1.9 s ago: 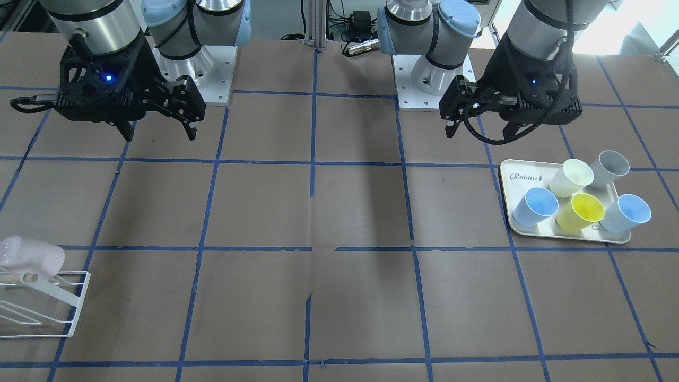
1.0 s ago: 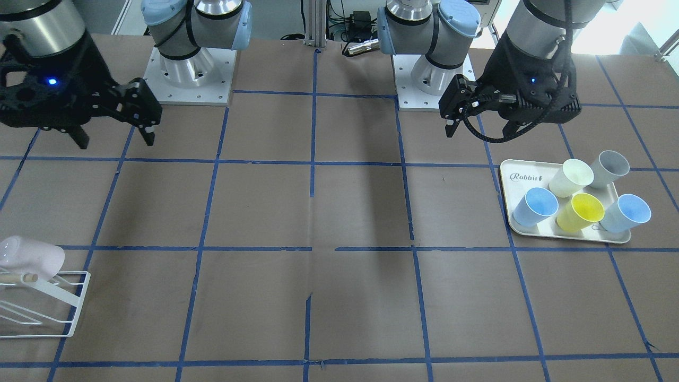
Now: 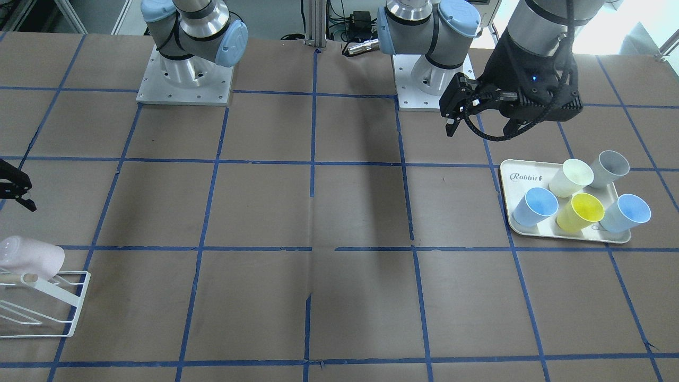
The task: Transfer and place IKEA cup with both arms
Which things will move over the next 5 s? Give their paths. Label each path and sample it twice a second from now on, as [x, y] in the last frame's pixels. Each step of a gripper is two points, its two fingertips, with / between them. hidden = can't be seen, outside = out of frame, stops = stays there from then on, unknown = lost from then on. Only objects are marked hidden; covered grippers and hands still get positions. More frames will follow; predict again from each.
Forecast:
pale pink cup: [31, 256] [31, 256] [31, 256] [31, 256] [26, 254] [20, 251] [13, 248] [12, 216] [74, 180] [147, 147] [206, 130]
robot's left gripper: [503, 136]/[451, 134] [502, 136]/[450, 134] [501, 137]/[449, 135] [500, 137]/[448, 135] [499, 137]/[447, 134] [499, 137]/[447, 134] [499, 137]/[447, 134] [496, 136]/[444, 132] [492, 134]/[446, 128] [477, 133]/[455, 122] [399, 143]/[394, 129]
robot's right gripper: [31, 207]/outside [23, 219]/outside [29, 227]/outside [37, 234]/outside [41, 237]/outside [34, 241]/[2, 264] [13, 227]/outside [7, 190]/outside [68, 165]/[36, 190] [149, 126]/[133, 156] [212, 108]/[200, 141]

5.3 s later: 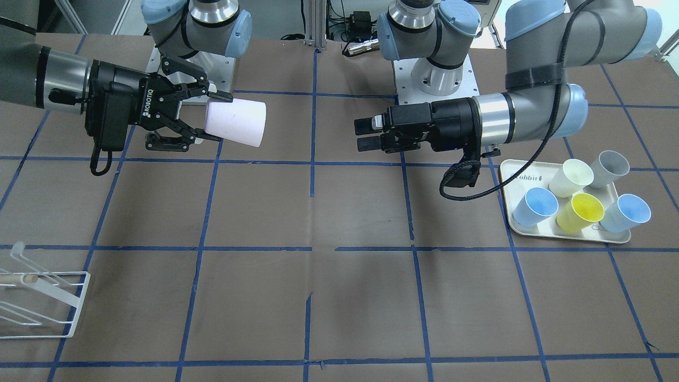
pale pink cup: [236, 121] [252, 111] [266, 105] [275, 103] [283, 102] [283, 102] [289, 106] [295, 110] [325, 119] [387, 131] [462, 139]
robot's left gripper: [358, 145]/[355, 128] [318, 145]/[321, 127] [304, 140]/[310, 120] [287, 135]/[295, 114] [283, 128]/[289, 110] [280, 124]/[283, 113] [281, 119]/[281, 118] [283, 118]/[284, 117] [328, 136]/[328, 135] [385, 150]/[384, 149] [474, 160]/[472, 159]
robot's right gripper: [230, 102]/[220, 136] [251, 86]/[242, 125] [261, 82]/[253, 122] [275, 79]/[267, 120] [277, 80]/[270, 120] [277, 80]/[270, 120] [277, 79]/[269, 121] [270, 73]/[260, 130] [252, 81]/[239, 135] [235, 89]/[215, 133] [209, 116]/[178, 147]

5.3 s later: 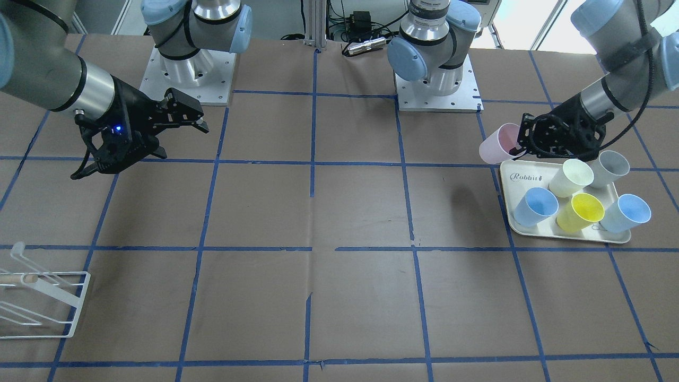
pale pink cup: [500, 143] [510, 150] [521, 156] [529, 162] stops
robot's left gripper: [509, 157]/[508, 156] [535, 169]/[534, 168] [538, 171]/[536, 170] [540, 173]/[539, 172] [538, 174]/[536, 173] [537, 174]/[533, 172] [546, 177]/[530, 166] [559, 168]/[537, 157] [571, 154]/[544, 142] [537, 134]/[495, 124] [498, 114]/[448, 110]
robot's right gripper: [205, 129]/[168, 153] [209, 142]/[160, 153] [204, 140]/[148, 145] [199, 145]/[142, 146] stops

